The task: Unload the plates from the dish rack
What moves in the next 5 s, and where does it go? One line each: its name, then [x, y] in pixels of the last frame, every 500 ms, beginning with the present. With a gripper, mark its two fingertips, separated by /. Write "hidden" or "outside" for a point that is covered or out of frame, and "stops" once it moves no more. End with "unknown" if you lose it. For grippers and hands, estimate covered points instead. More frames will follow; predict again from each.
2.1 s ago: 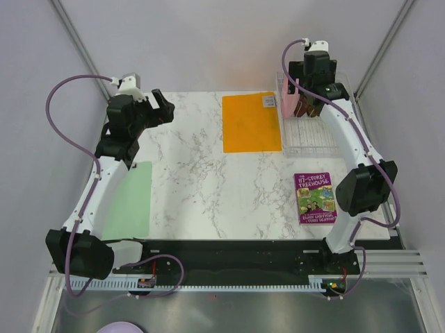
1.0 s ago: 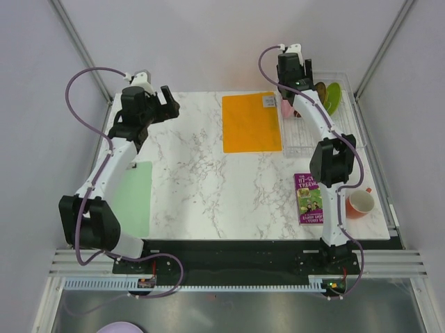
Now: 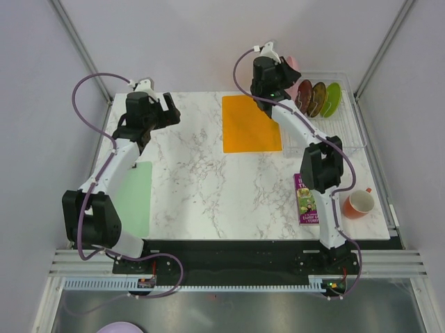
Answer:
pink plate: [289, 78] [260, 78] [211, 123] [205, 123] [191, 124] [179, 127] [181, 133] stops
robot's left gripper: [157, 117]/[179, 112] [163, 114]/[184, 110] [177, 115]/[193, 110] [186, 121]/[187, 121] [161, 124]/[162, 123] [165, 130]/[166, 129] [157, 136]/[170, 124] [141, 123]/[158, 112] [143, 124]/[161, 115] stops
robot's right gripper: [299, 73]/[300, 72] [282, 70]/[283, 70] [232, 114]/[233, 114] [227, 119]/[227, 120] [233, 117]/[248, 117] [266, 105]/[281, 107] [290, 86]/[308, 89] [304, 92]/[318, 92] [311, 95]/[314, 95] [312, 93]/[312, 93] [323, 74]/[323, 74]

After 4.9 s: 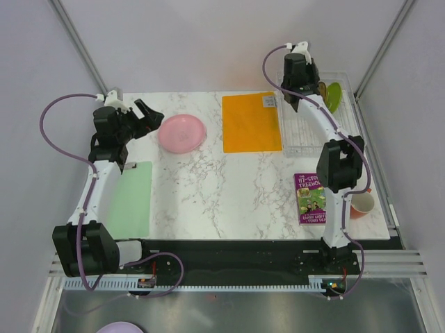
dark red floral plate: hidden [284, 77] [237, 112] [218, 121] [214, 125] [182, 123] [181, 132] [181, 135] stops
robot's left gripper: [144, 123]/[162, 115] [156, 126]/[172, 119] [178, 126]/[189, 119] [196, 129]/[205, 124] [200, 124]/[200, 124] [167, 125]/[167, 125] [171, 137]/[171, 137] [167, 138]/[173, 131] [161, 137]/[172, 125] [155, 118]/[170, 110] [172, 123]/[188, 118]
robot's right gripper: [319, 77]/[319, 77] [302, 72]/[302, 72] [250, 111]/[250, 111] [233, 121]/[233, 121] [227, 124]/[231, 126] [266, 106]/[276, 111] [271, 113]/[282, 117] [277, 112]/[290, 116] [302, 90]/[321, 93] [323, 93]/[339, 95] [326, 97]/[334, 97]

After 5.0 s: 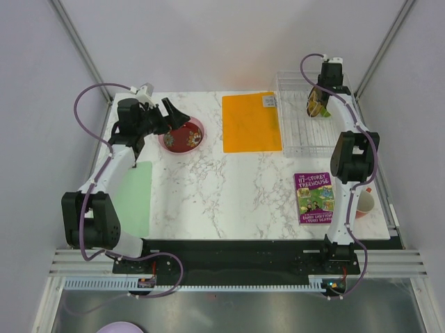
yellow patterned plate with brown rim: [317, 99] [317, 99] [318, 99] hidden [282, 82] [236, 112] [216, 120] [206, 123] [192, 130] [183, 135] [182, 136]
robot's left gripper: [172, 122]/[188, 117] [172, 126]/[188, 121] [172, 129]/[188, 124] [172, 130]/[189, 125] [178, 127]/[193, 122] [190, 127]/[202, 123] [201, 126]/[207, 124] [195, 126]/[195, 126] [173, 133]/[173, 133] [170, 138]/[172, 137] [165, 142]/[175, 134]
robot's right gripper: [326, 97]/[335, 97] [327, 95]/[327, 95] [328, 94]/[328, 94] [333, 74]/[333, 74] [296, 76]/[296, 76] [251, 110]/[251, 110] [234, 117]/[234, 117] [234, 122]/[242, 122] [264, 121]/[272, 122] [269, 122]/[278, 124] [278, 121]/[288, 123]

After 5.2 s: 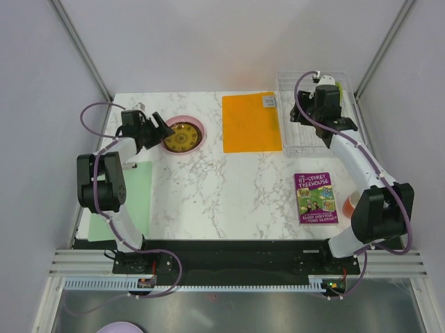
lime green plate: [331, 99] [331, 99] [331, 99] [331, 99] hidden hidden [278, 104] [233, 129] [219, 136] [196, 132] [185, 131]
robot's left gripper: [161, 141]/[174, 132] [168, 123]/[183, 118] [182, 125]/[198, 122] [183, 126]/[198, 123] [183, 130]/[199, 126] [179, 128]/[197, 124] [186, 126]/[202, 122] [195, 132]/[208, 127] [204, 128]/[205, 128] [185, 130]/[185, 130] [172, 126]/[172, 126]
robot's right gripper: [292, 113]/[306, 114] [330, 92]/[348, 95] [342, 94]/[354, 96] [341, 97]/[341, 97] [339, 94]/[340, 94] [346, 76]/[347, 76] [283, 110]/[283, 110] [241, 124]/[241, 124] [229, 135]/[229, 135] [232, 133]/[241, 135] [243, 135]/[251, 137]

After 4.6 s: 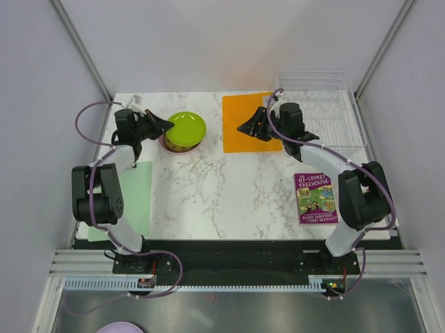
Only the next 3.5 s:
lime green plate: [186, 129] [184, 132] [182, 134] [179, 135] stops
robot's left gripper: [174, 124]/[174, 124] [171, 128]/[171, 128] [170, 134]/[170, 134] [164, 136]/[175, 127] [156, 122]/[171, 113] [169, 122]/[187, 118] [170, 112]/[193, 116] [162, 114]/[186, 117]
robot's right gripper: [238, 129]/[246, 132] [244, 135]/[253, 138] [246, 137]/[254, 140] [246, 139]/[255, 141] [255, 141]/[266, 142] [263, 141]/[278, 140] [292, 129]/[316, 128] [300, 126]/[326, 127]

